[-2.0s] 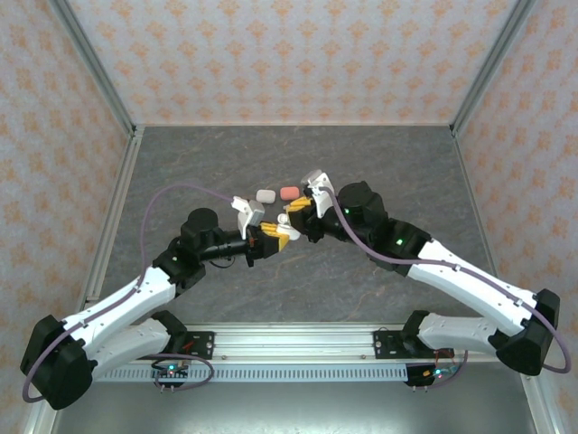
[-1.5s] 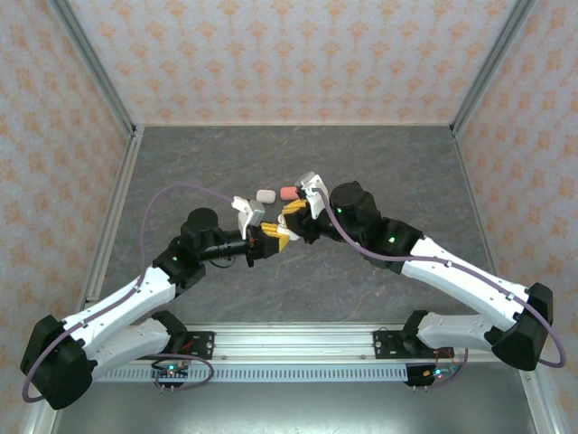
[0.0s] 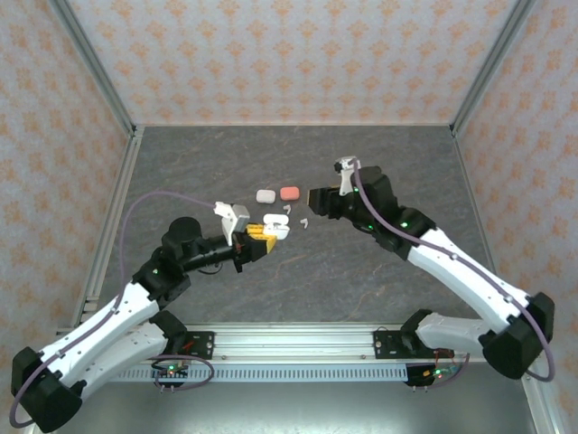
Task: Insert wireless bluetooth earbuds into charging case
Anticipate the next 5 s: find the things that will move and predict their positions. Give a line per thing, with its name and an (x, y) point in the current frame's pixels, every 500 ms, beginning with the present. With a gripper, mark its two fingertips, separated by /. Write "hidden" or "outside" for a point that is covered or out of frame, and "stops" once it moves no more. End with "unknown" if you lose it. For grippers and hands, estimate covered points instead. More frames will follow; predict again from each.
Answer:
robot's right gripper: (309, 197)/(325, 190) (284, 227)/(295, 223) (270, 225)/(282, 220) (272, 229)/(281, 225) (274, 230)/(282, 226) (275, 236)/(283, 232) (272, 236)/(280, 232) (273, 230)/(281, 225) (273, 232)/(281, 227) (274, 231)/(279, 228) (287, 230)/(290, 228)

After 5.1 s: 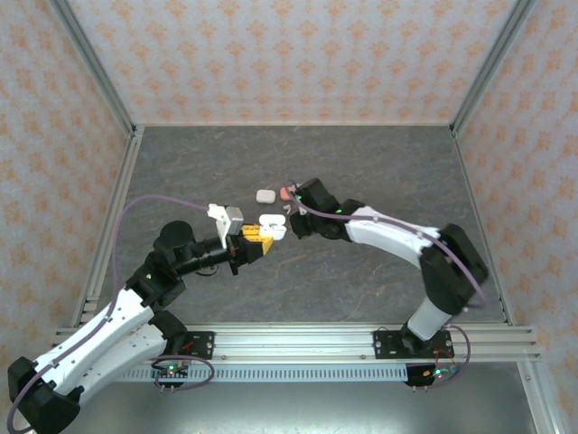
white charging case: (273, 227) (284, 226) (295, 231) (300, 232) (300, 233) (300, 232) (300, 231) (298, 227) stops
white earbud: hidden (329, 218) (314, 226) (306, 230) (303, 232) (299, 232) (297, 231) (297, 230) stops
robot's left gripper: (269, 234)/(271, 238) (281, 232)/(283, 236) (295, 238)/(297, 242) (296, 238)/(298, 242) (297, 239)/(298, 243) (296, 239)/(298, 243) (297, 235)/(299, 240) (296, 233)/(297, 238) stops
robot's right gripper: (293, 225)/(297, 223) (331, 217)/(335, 213) (316, 225)/(319, 221) (311, 233)/(313, 228) (308, 237)/(310, 232) (307, 237)/(309, 232) (302, 231)/(305, 223) (297, 229)/(306, 211) (318, 221)/(334, 201) (310, 232)/(324, 214) (307, 234)/(321, 216)

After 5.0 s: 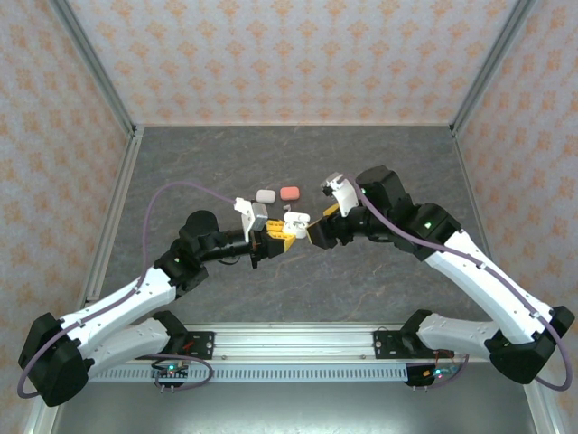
white charging case: (296, 225) (295, 225) (294, 226) (294, 226) (294, 224) (294, 218) (295, 214) (298, 213) stops
white earbud: (300, 227) (297, 226) (298, 226) (299, 227) (298, 225) (297, 220) (297, 217) stops
robot's left gripper: (293, 230)/(294, 235) (292, 230)/(294, 235) (292, 231)/(293, 236) (292, 231)/(293, 236) (292, 231)/(293, 236) (292, 228)/(294, 233) (293, 219)/(295, 224) (296, 217)/(299, 222) stops
robot's right gripper: (307, 234)/(321, 216) (300, 232)/(316, 211) (312, 224)/(328, 204) (307, 229)/(323, 211) (304, 230)/(319, 212) (315, 222)/(328, 210) (315, 206)/(328, 199) (307, 212)/(319, 205) (303, 214)/(314, 208) (302, 211)/(308, 208) (307, 208)/(310, 207)

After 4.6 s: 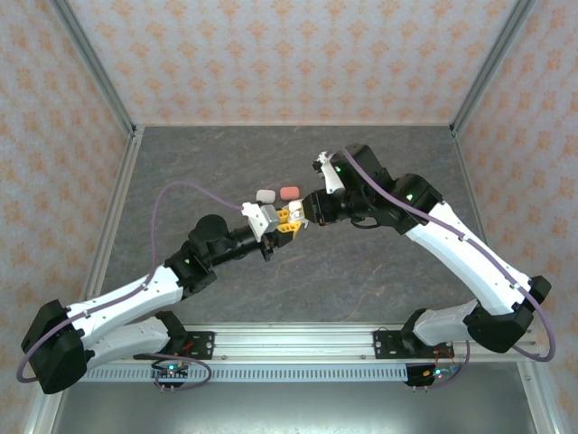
white charging case: (299, 212) (300, 212) (301, 212) (301, 211) (300, 211) (299, 210) (301, 210) (298, 211) (286, 215) (277, 218) (275, 218)
white earbud: (296, 214) (298, 214) (299, 214) (299, 214) (298, 214) (297, 213) (297, 212) (295, 214) (284, 220) (275, 223) (273, 223)
robot's left gripper: (297, 216)/(300, 221) (297, 216)/(300, 221) (297, 215)/(299, 220) (297, 215)/(300, 220) (297, 215)/(300, 220) (298, 214)/(301, 219) (298, 214)/(301, 219) (298, 214)/(301, 219) (281, 221)/(284, 226) (273, 225)/(276, 230) (271, 225)/(275, 230)
robot's right gripper: (303, 211)/(308, 208) (309, 207)/(312, 206) (309, 203)/(312, 202) (308, 203)/(311, 203) (305, 205)/(317, 203) (304, 209)/(315, 205) (304, 210)/(311, 208) (311, 206)/(313, 205) (332, 211)/(335, 211) (332, 245)/(336, 245) (328, 251)/(339, 249)

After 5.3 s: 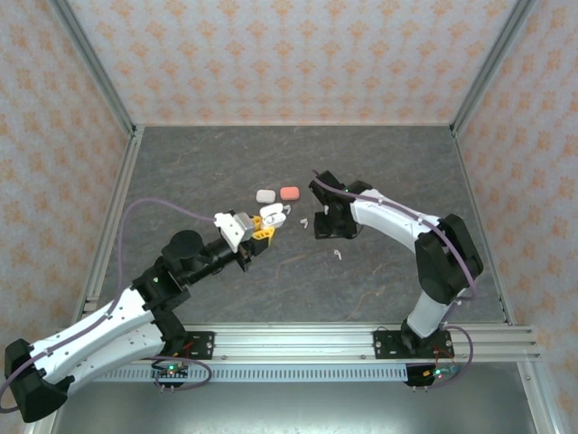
white charging case: (273, 216) (266, 207) (265, 209) (265, 210) (268, 211) (270, 212) (290, 216) stops
white earbud: (270, 222) (263, 213) (262, 214) (262, 215) (265, 216) (267, 217) (285, 221) (285, 221) (284, 219) stops
robot's left gripper: (268, 222)/(272, 227) (262, 215)/(265, 220) (261, 217)/(264, 221) (261, 217)/(265, 222) (260, 218)/(264, 223) (268, 219)/(272, 223) (287, 222)/(290, 225) (288, 221)/(291, 225) stops
robot's right gripper: (319, 236)/(333, 233) (299, 220)/(315, 217) (296, 221)/(309, 219) (297, 221)/(306, 220) (300, 223)/(306, 221) (313, 196)/(319, 195) (307, 200)/(313, 197) (295, 206)/(301, 202) (292, 208)/(298, 204) (292, 211)/(302, 205) (298, 198)/(316, 190)

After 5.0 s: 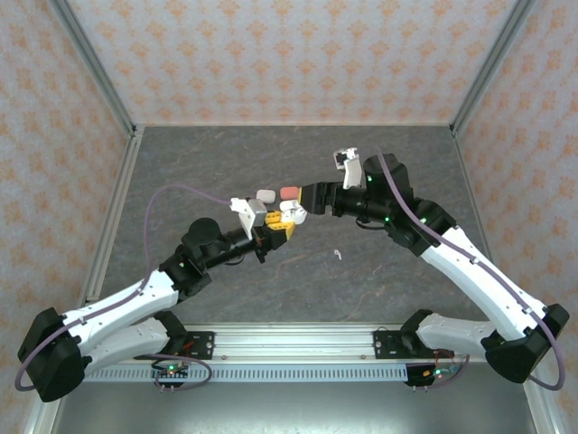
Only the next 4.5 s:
white charging case: (293, 212) (293, 213) (295, 215) (301, 202) (321, 194) stops
robot's left gripper: (290, 218)/(293, 222) (292, 215)/(295, 219) (294, 216)/(296, 221) (297, 204)/(301, 207) (323, 195)/(327, 196) (323, 196)/(330, 196) (308, 188)/(321, 189) (240, 162)/(256, 158) (182, 189)/(197, 178) (176, 199)/(191, 188)
robot's right gripper: (298, 198)/(316, 190) (287, 207)/(298, 199) (296, 210)/(304, 199) (333, 190)/(364, 183) (344, 186)/(380, 181) (340, 188)/(376, 181) (335, 193)/(370, 184) (285, 231)/(314, 214) (238, 253)/(263, 233) (223, 251)/(242, 233)

